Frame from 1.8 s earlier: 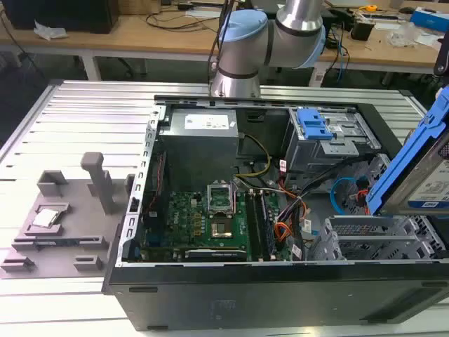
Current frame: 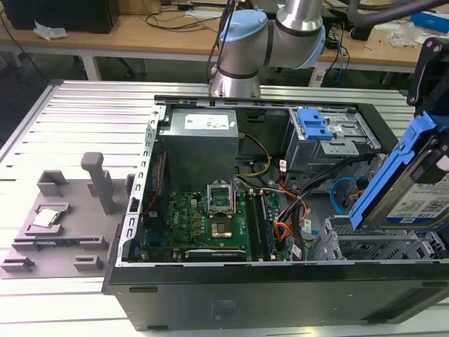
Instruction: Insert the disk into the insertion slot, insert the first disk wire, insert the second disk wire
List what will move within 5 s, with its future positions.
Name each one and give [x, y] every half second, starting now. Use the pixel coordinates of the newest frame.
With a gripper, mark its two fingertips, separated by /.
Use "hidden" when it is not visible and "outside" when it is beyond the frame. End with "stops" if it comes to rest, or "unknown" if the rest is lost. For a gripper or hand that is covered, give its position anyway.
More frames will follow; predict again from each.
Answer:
hard disk in blue caddy: [428, 178] [421, 180] [414, 182] [407, 185] [401, 189] [396, 193] [390, 198] [386, 202] [383, 205] [383, 206] [374, 219]
gripper: [410, 159]/[425, 180] [403, 165]/[417, 186] [395, 164]/[408, 185] [389, 167]/[401, 187] [383, 169]/[395, 189] [379, 174]/[390, 193] [376, 179]/[386, 198] [373, 183]/[383, 202] [371, 185]/[382, 205] stops

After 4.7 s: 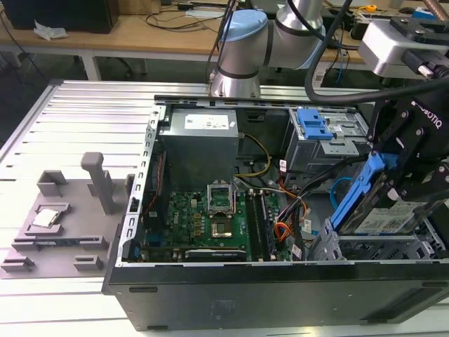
hard disk in blue caddy: [382, 206] [368, 228] [354, 249] stops
gripper: [371, 186]/[381, 205] [370, 183]/[383, 207] [370, 183]/[383, 207] [373, 191]/[378, 200] [376, 195]/[376, 196] [376, 195]/[376, 196] [378, 195]/[379, 196] [385, 196]/[385, 196] [392, 200]/[393, 201] stops

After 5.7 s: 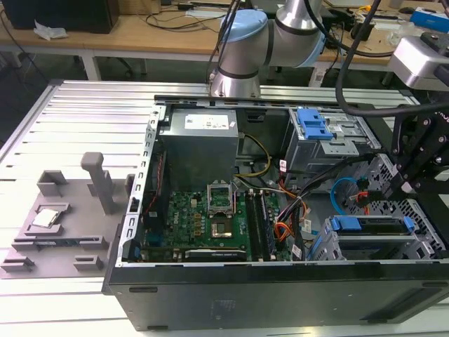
gripper: [395, 197]/[395, 198] [395, 195]/[395, 195] [397, 192]/[397, 193] [397, 191]/[397, 192] [395, 187]/[396, 187] [392, 186]/[392, 186] [392, 186]/[392, 187] [387, 182]/[394, 194] [382, 187]/[388, 199] [378, 189]/[384, 201] [378, 191]/[384, 203]

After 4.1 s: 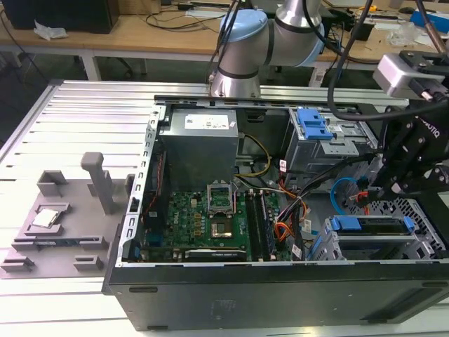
black power connector with red and orange wires: [375, 196] [376, 196] [376, 197] [377, 197] [377, 198] [379, 201] [381, 204] [383, 209] [386, 214] [388, 216] [389, 217]
gripper: [381, 187]/[387, 199] [378, 190]/[384, 202] [378, 191]/[384, 203] [380, 195]/[383, 200] [380, 196]/[383, 201] [382, 198]/[384, 203] [384, 203]/[387, 208] [387, 208]/[390, 213] [389, 213]/[392, 218] [391, 216]/[394, 222] [393, 220]/[396, 225]

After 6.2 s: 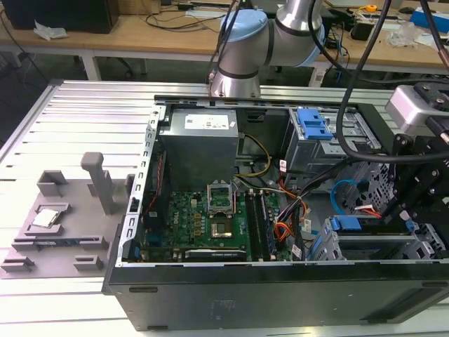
gripper: [391, 218]/[394, 223] [390, 213]/[392, 219] [390, 212]/[393, 218] [388, 213]/[391, 219] [388, 214]/[391, 219] [389, 215]/[391, 220] [390, 216]/[392, 221] [390, 217]/[393, 222] [390, 217]/[393, 223] [394, 209]/[399, 220] [402, 199]/[407, 208]

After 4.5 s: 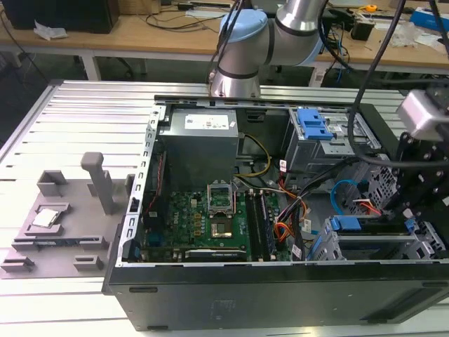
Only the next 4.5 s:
gripper: [394, 209]/[399, 220] [402, 199]/[407, 208] [412, 193]/[412, 194] [412, 193]/[412, 194] [412, 193]/[413, 194] [408, 187]/[416, 200] [408, 187]/[416, 200] [401, 186]/[409, 200] [400, 183]/[408, 196] [397, 179]/[404, 193]

